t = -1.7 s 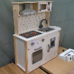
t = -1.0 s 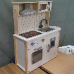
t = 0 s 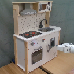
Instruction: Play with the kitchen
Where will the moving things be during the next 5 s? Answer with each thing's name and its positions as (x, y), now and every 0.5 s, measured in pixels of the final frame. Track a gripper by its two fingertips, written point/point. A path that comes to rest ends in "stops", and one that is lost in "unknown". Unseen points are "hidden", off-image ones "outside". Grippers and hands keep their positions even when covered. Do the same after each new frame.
gripper: (56, 45)/(61, 44) (53, 45)/(58, 44) (51, 46)/(55, 46) (51, 44)/(55, 43) (51, 42)/(56, 41) (49, 41)/(54, 40) (48, 40)/(53, 39) (47, 40)/(51, 39) (46, 41)/(50, 39) (44, 41)/(48, 39) (42, 41)/(46, 39)

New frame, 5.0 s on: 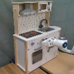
gripper: (42, 41)/(46, 39) (42, 41)/(44, 40) (43, 40)/(43, 40) (43, 40)/(43, 40) (43, 40)/(43, 40) (43, 40)/(43, 40) (43, 40)/(43, 40) (43, 40)/(43, 40) (43, 40)/(43, 40) (43, 40)/(43, 40) (42, 38)/(43, 43)

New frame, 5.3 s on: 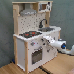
gripper: (42, 39)/(43, 44) (43, 42)/(43, 42) (42, 40)/(43, 45) (43, 36)/(44, 41) (45, 36)/(46, 40) (46, 37)/(48, 42) (47, 38)/(49, 43) (48, 40)/(49, 45) (45, 42)/(47, 46) (42, 43)/(44, 46) (39, 44)/(42, 47)

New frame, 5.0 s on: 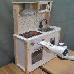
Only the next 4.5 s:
gripper: (39, 44)/(42, 47) (36, 44)/(39, 47) (34, 43)/(37, 46) (31, 42)/(35, 45) (33, 44)/(33, 44) (33, 44)/(33, 44) stops

